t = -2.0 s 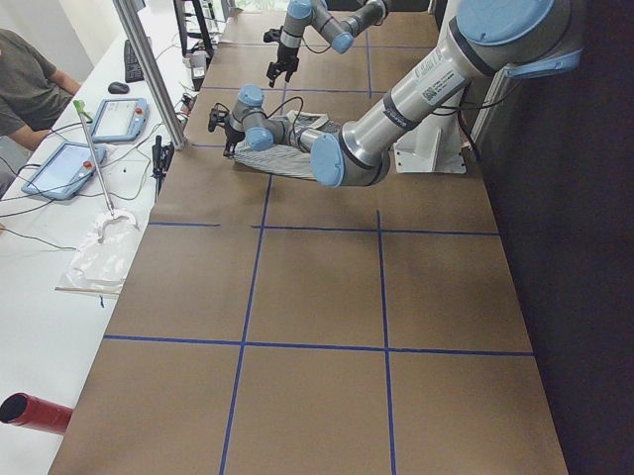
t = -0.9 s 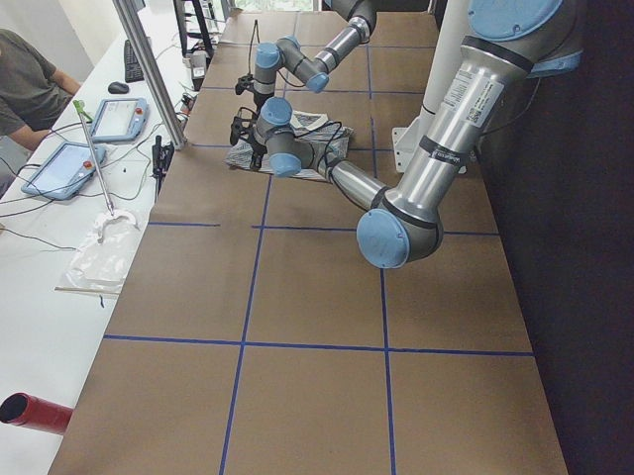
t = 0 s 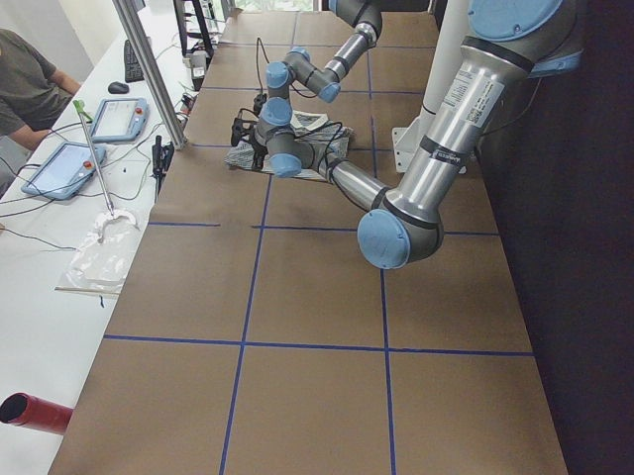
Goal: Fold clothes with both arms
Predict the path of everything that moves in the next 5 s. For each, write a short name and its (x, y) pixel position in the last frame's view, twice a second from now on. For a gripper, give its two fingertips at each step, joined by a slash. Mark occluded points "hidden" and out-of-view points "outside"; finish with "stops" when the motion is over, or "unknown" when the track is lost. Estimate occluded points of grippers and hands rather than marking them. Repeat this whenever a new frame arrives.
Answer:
robot's left gripper: (255, 169)/(257, 153) (255, 171)/(258, 155) (256, 171)/(258, 155) (256, 170)/(258, 154) (256, 170)/(258, 154) (257, 162)/(259, 146) (259, 158)/(261, 142) (261, 158)/(263, 141) stops
robot's right gripper: (283, 144)/(287, 128) (285, 143)/(289, 127) (285, 128)/(288, 112) (286, 109)/(287, 93) (274, 106)/(276, 91) (261, 115)/(265, 100) (258, 123)/(262, 108) (255, 129)/(258, 114) (256, 128)/(258, 113) (252, 117)/(252, 102) (259, 114)/(262, 100)

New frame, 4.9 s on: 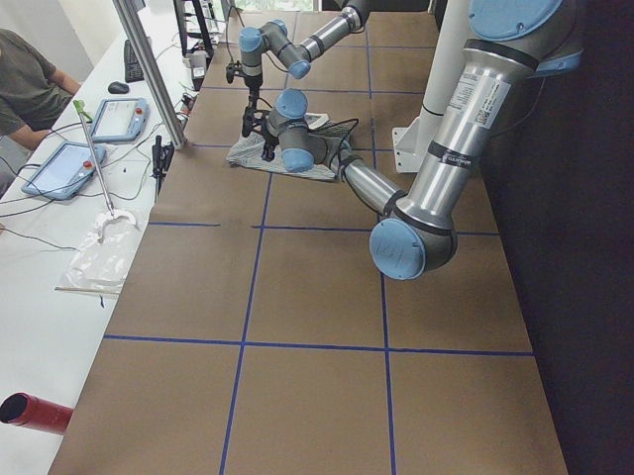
robot's right gripper: (255, 114)/(257, 100) (289, 120)/(294, 107) (325, 134)/(329, 119) (336, 137)/(341, 121) (350, 121)/(355, 106) (351, 122)/(357, 110) (345, 129)/(355, 121) (344, 133)/(355, 127) (344, 134)/(353, 129) (346, 133)/(347, 133) (345, 130)/(345, 130)

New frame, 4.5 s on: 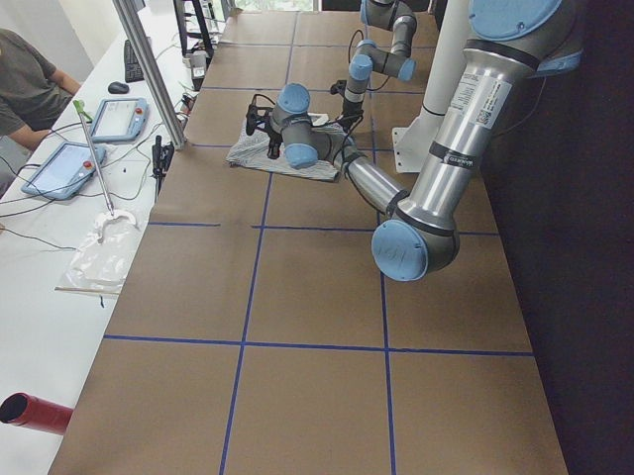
striped polo shirt: (293, 145) (294, 145) (295, 145) (296, 145) (296, 145) (296, 145) (296, 145) (299, 145) (308, 145) stops
robot's left gripper: (270, 156)/(272, 139) (271, 154)/(272, 137) (283, 149)/(282, 132) (320, 160)/(316, 145) (335, 175)/(331, 162) (338, 178)/(335, 167) (339, 181)/(336, 170) (341, 173)/(340, 173) (357, 153)/(357, 153) (371, 141)/(371, 141) (344, 134)/(344, 134)
robot's right gripper: (346, 133)/(348, 132) (345, 131)/(345, 130) (349, 123)/(350, 123) (353, 123)/(354, 122) (354, 123)/(354, 122) (354, 123)/(355, 122) (354, 122)/(355, 122) (354, 123)/(355, 122) (362, 118)/(363, 118) (366, 110)/(366, 110) (336, 102)/(336, 102)

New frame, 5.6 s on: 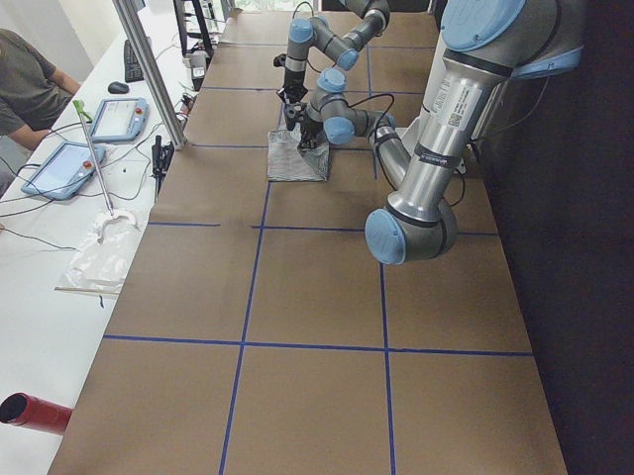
robot's left gripper: (300, 149)/(300, 149) (271, 169)/(271, 167) (249, 174)/(248, 162) (266, 154)/(266, 154) (283, 157)/(283, 157) (268, 167)/(268, 167) (238, 179)/(238, 179) (221, 186)/(221, 185) (214, 212)/(214, 212) (195, 252)/(196, 251) (215, 277)/(219, 269)
robot's right gripper: (289, 114)/(289, 114) (269, 122)/(269, 122) (252, 117)/(263, 114) (255, 106)/(271, 101) (260, 101)/(275, 97) (262, 100)/(278, 95) (265, 97)/(280, 93) (265, 88)/(280, 83) (270, 59)/(279, 53) (284, 26)/(288, 19) (299, 15)/(299, 8)

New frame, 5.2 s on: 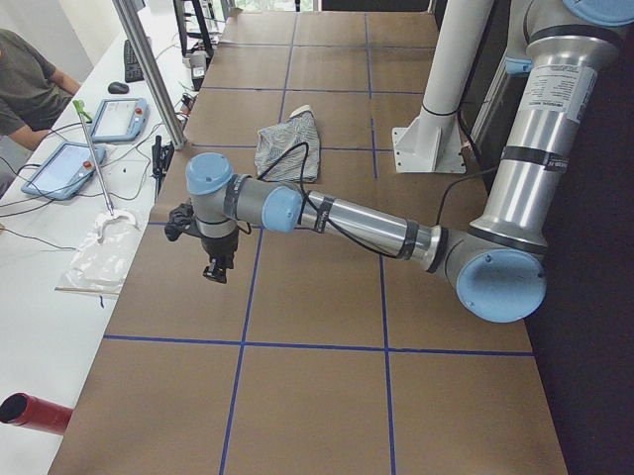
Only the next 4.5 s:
robot's left gripper: (233, 288)/(240, 271) (252, 304)/(261, 272) (255, 298)/(263, 266) (254, 296)/(263, 264) (257, 314)/(266, 281) (255, 312)/(266, 280) (255, 311)/(265, 278) stops

